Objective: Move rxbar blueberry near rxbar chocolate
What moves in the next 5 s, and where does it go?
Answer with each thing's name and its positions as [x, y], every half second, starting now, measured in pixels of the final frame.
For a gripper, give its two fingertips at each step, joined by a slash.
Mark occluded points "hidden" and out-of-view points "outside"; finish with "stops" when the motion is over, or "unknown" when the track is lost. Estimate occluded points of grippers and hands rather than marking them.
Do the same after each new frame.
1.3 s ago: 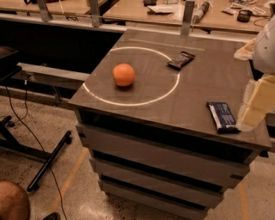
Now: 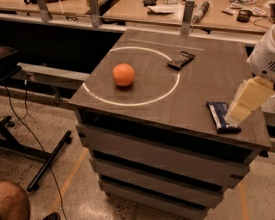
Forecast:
blue rxbar blueberry bar: [223, 117] [223, 117] [223, 117] [223, 117] [222, 117] [220, 117] [219, 117] [222, 106] [224, 90] [215, 76] [206, 61]
robot gripper: [230, 122]/[249, 61] [221, 122]/[249, 73] [217, 125]/[250, 86] [216, 129]/[245, 99] [214, 130]/[234, 113] [214, 128]/[227, 116] [214, 128]/[224, 116] [217, 116]/[228, 105] [219, 100]/[230, 89] [210, 83]/[221, 75] [202, 67]/[212, 60]

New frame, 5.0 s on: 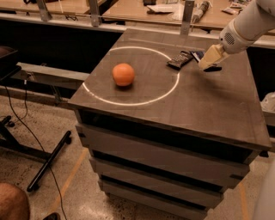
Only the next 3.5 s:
blue rxbar blueberry bar: [206, 61] [200, 61] [194, 62] [197, 63] [201, 64] [203, 66] [202, 69] [203, 69]
robot gripper: [202, 67]/[212, 60] [196, 68]/[206, 61] [190, 69]/[201, 62] [192, 69]/[205, 63] [194, 69]/[209, 64] [195, 69]/[213, 65] [194, 69]/[217, 66] [201, 62]/[238, 61]

